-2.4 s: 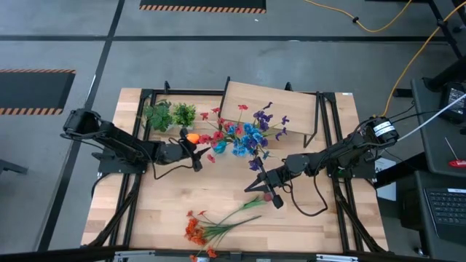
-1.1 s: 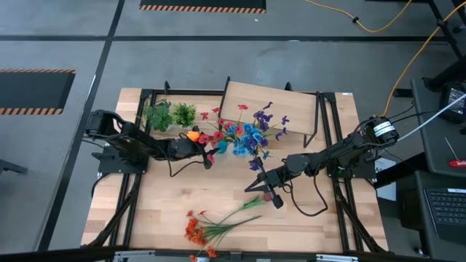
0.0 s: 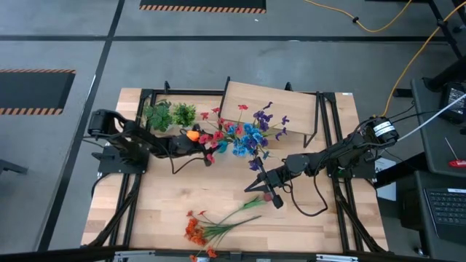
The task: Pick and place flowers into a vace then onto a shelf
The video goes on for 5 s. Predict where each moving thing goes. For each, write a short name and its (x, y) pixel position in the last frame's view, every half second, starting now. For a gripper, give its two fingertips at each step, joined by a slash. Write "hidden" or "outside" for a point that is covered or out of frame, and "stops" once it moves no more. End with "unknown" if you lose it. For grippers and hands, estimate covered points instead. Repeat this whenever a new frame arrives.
blue glass vase: (221, 146) (222, 146) (222, 146) (216, 147) stops
robot's left gripper: (219, 137)/(223, 145) (221, 138)/(224, 144) (221, 139)/(224, 144) (216, 141)/(218, 146) (209, 142)/(211, 146) (209, 146)/(211, 149) (207, 145)/(209, 149) (203, 145)/(205, 150) (205, 145)/(209, 155) (207, 140)/(212, 151) (213, 140)/(217, 150)

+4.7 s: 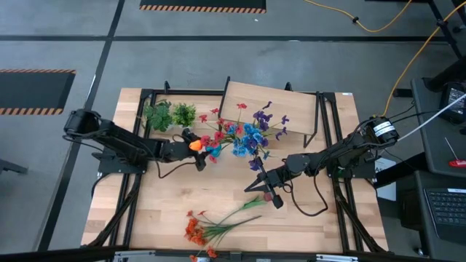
blue glass vase: (213, 149) (213, 149) (215, 149) (214, 148) (208, 144) (197, 139) (193, 139) (189, 138) stops
orange tulip: (201, 146) (201, 146) (200, 145) (199, 144) (199, 143) (198, 143) (193, 140) (189, 137) (185, 136) stops
robot's left gripper: (209, 140)/(214, 150) (214, 140)/(218, 150) (216, 140)/(220, 150) (216, 140)/(219, 146) (209, 138)/(212, 144) (198, 133)/(202, 138) (192, 129)/(196, 134) (188, 128)/(193, 133) (185, 130)/(190, 134) (186, 131)/(191, 135) (187, 133)/(192, 137)

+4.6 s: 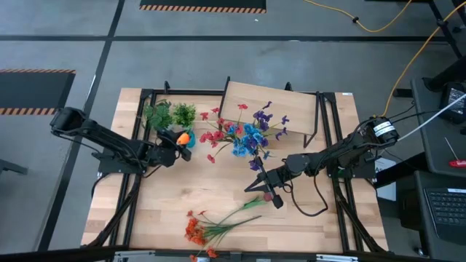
robot's left gripper: (187, 132)/(191, 136) (186, 132)/(192, 137) (188, 134)/(195, 140) (189, 128)/(195, 138) (180, 132)/(183, 137) (180, 133)/(182, 139) (178, 154)/(178, 154) (174, 173)/(174, 173) (179, 194)/(179, 194) (193, 207)/(193, 207) (196, 205)/(196, 205)
robot's right gripper: (245, 192)/(245, 192) (245, 192)/(245, 192) (245, 192)/(245, 192) (245, 192)/(245, 192) (244, 190)/(244, 190) (244, 191)/(244, 190) (247, 189)/(246, 189) (250, 196)/(250, 196) (252, 208)/(251, 208) (250, 208)/(250, 208) (242, 213)/(242, 210)

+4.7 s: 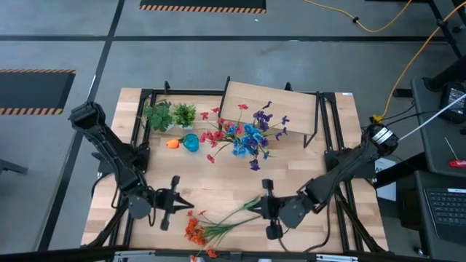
dark red tulip: (248, 206) (248, 206) (248, 207) (248, 207) (248, 205) (248, 203) (251, 194) (254, 187) (256, 183) stops
robot's left gripper: (194, 207)/(194, 207) (196, 205)/(196, 205) (197, 203)/(197, 204) (197, 202)/(197, 203) (197, 202)/(197, 203) (197, 202)/(197, 203) (201, 194)/(201, 196) (210, 187)/(210, 188) (215, 175)/(215, 187) (224, 180)/(224, 193) (232, 179)/(233, 190)
robot's right gripper: (248, 210)/(248, 209) (241, 214)/(241, 209) (244, 213)/(243, 206) (241, 215)/(240, 208) (242, 212)/(241, 205) (243, 208)/(243, 207) (246, 198)/(246, 198) (246, 189)/(246, 189) (249, 184)/(249, 184) (245, 184)/(245, 184) (243, 183)/(243, 183)

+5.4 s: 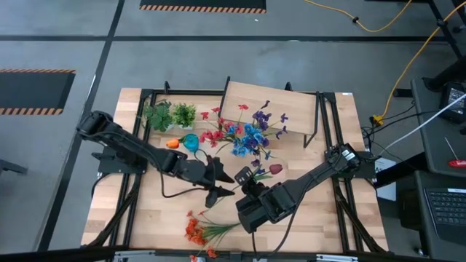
dark red tulip: (253, 180) (252, 181) (250, 180) (250, 180) (248, 184) (246, 186) (241, 187) (216, 189) (196, 190) (193, 186) (191, 172)
robot's left gripper: (235, 182)/(235, 193) (239, 179)/(238, 190) (237, 179)/(236, 190) (237, 180)/(237, 187) (235, 187)/(235, 188) (235, 183)/(235, 183) (228, 187)/(228, 187) (208, 188)/(208, 188) (191, 190)/(191, 190) (190, 186)/(190, 186) (189, 173)/(189, 173)
robot's right gripper: (243, 184)/(243, 184) (240, 185)/(240, 185) (238, 185)/(238, 185) (238, 185)/(238, 185) (237, 187)/(236, 185) (239, 197)/(236, 192) (250, 221)/(250, 220) (248, 226)/(248, 226) (241, 232)/(241, 232) (232, 230)/(232, 229) (229, 214)/(229, 214)

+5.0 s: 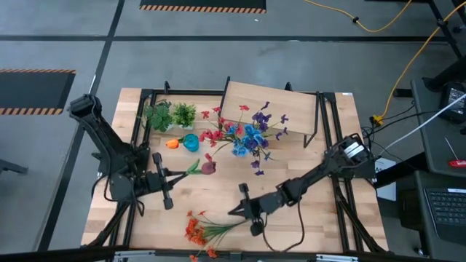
dark red tulip: (191, 172) (170, 143) (153, 121) (154, 123) (158, 120) (164, 116) (171, 113) (181, 113) (186, 116) (189, 118) (194, 120)
robot's left gripper: (189, 173)/(189, 173) (177, 157)/(177, 157) (159, 124)/(159, 124) (162, 128)/(162, 128) (170, 128)/(170, 128) (176, 123)/(176, 123) (181, 120)/(181, 120) (187, 121)/(187, 121) (190, 122)/(190, 123) (191, 124)/(191, 125) (194, 128)/(194, 129)
robot's right gripper: (229, 214)/(229, 214) (228, 213)/(228, 213) (225, 205)/(225, 205) (224, 200)/(224, 200) (223, 200)/(223, 200) (221, 199)/(221, 199) stops

